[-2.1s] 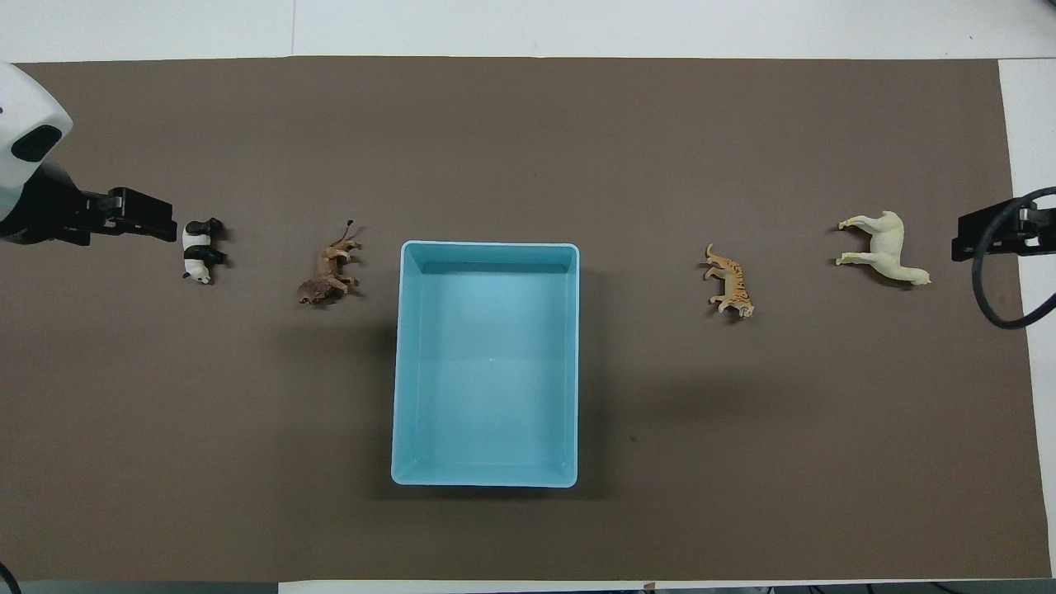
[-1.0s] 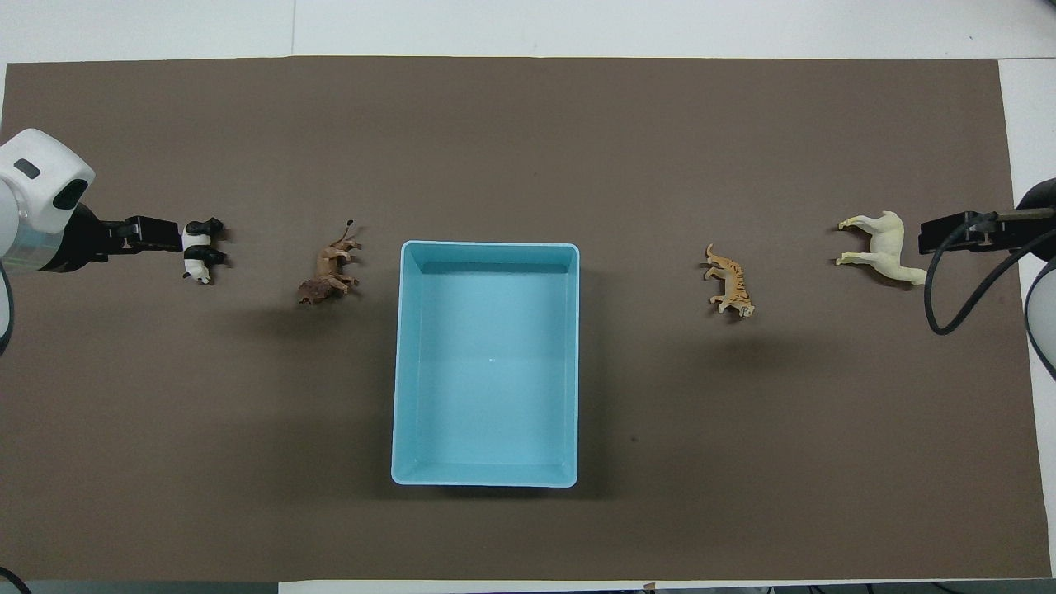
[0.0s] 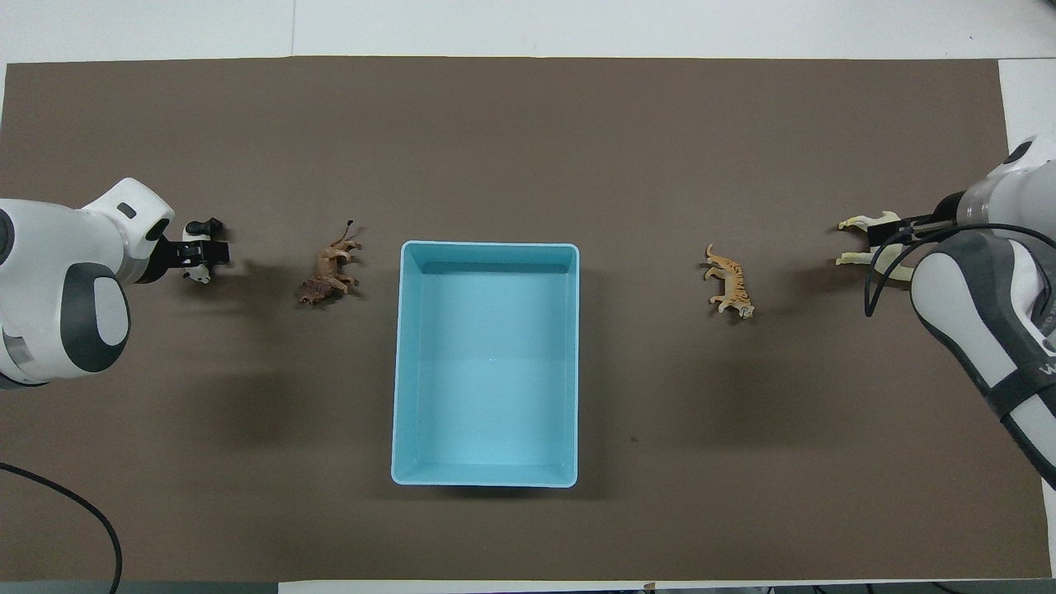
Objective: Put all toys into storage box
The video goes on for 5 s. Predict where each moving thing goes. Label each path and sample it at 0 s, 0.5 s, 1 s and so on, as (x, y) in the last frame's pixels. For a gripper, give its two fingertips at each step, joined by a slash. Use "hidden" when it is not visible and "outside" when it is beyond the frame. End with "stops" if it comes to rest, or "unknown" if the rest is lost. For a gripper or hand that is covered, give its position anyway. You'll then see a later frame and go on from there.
black and white toy panda: (203, 251) (203, 251) (201, 246) (226, 243) (295, 257) hidden (475, 391) hidden hidden hidden (470, 393)
cream toy horse: (884, 248) (884, 248) (884, 248) (883, 246) (891, 239) (952, 216) (813, 265) hidden hidden hidden (526, 378)
robot's left gripper: (218, 253)/(160, 258) (225, 257)/(172, 263) (219, 256)/(186, 259) (238, 242)/(203, 248) (444, 316)/(405, 332) (500, 357)/(450, 380) (406, 295)/(340, 317) (316, 255)/(253, 265) (352, 248)/(294, 255) (364, 249)/(308, 254) (366, 249)/(312, 254)
robot's right gripper: (942, 227)/(877, 236) (932, 240)/(871, 245) (918, 238)/(861, 244) (898, 240)/(871, 243) (914, 221)/(886, 224) (969, 214)/(935, 221) (853, 254)/(815, 257) (599, 354)/(564, 352) (528, 388)/(498, 386) (585, 347)/(515, 334) (778, 240)/(710, 245)

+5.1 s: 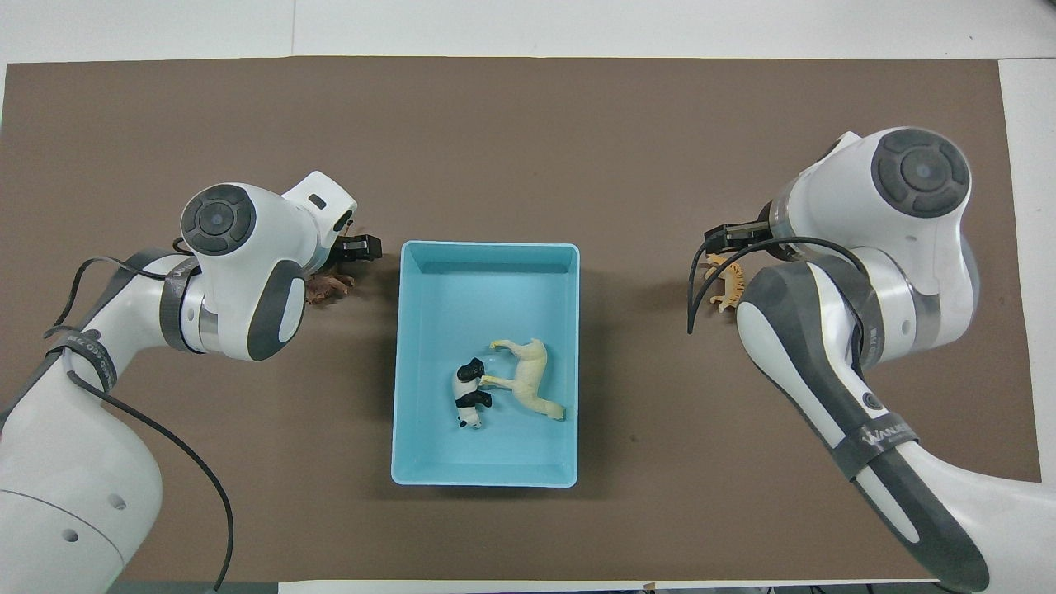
brown toy lion: (330, 271) (329, 267) (326, 253) (433, 302) (502, 311) stops
orange toy tiger: (729, 282) (729, 282) (729, 282) (729, 282) (741, 249) hidden hidden (500, 408) stops
robot's left gripper: (366, 250)/(314, 255) (354, 247)/(319, 251) (359, 226)/(318, 239) (489, 290)/(450, 311) (443, 270)/(383, 305) (224, 276)/(140, 291) (164, 271)/(80, 280) (157, 270)/(72, 277) (158, 270)/(73, 275) (159, 263)/(73, 267) (160, 257)/(74, 261)
robot's right gripper: (787, 239)/(721, 246) (768, 278)/(710, 285) (759, 279)/(709, 287) (744, 281)/(723, 284) (760, 251)/(736, 255) (579, 313)/(552, 314) (507, 387)/(477, 386) (548, 358)/(479, 345) (766, 210)/(689, 207) (969, 237)/(874, 240) outside/(964, 262)

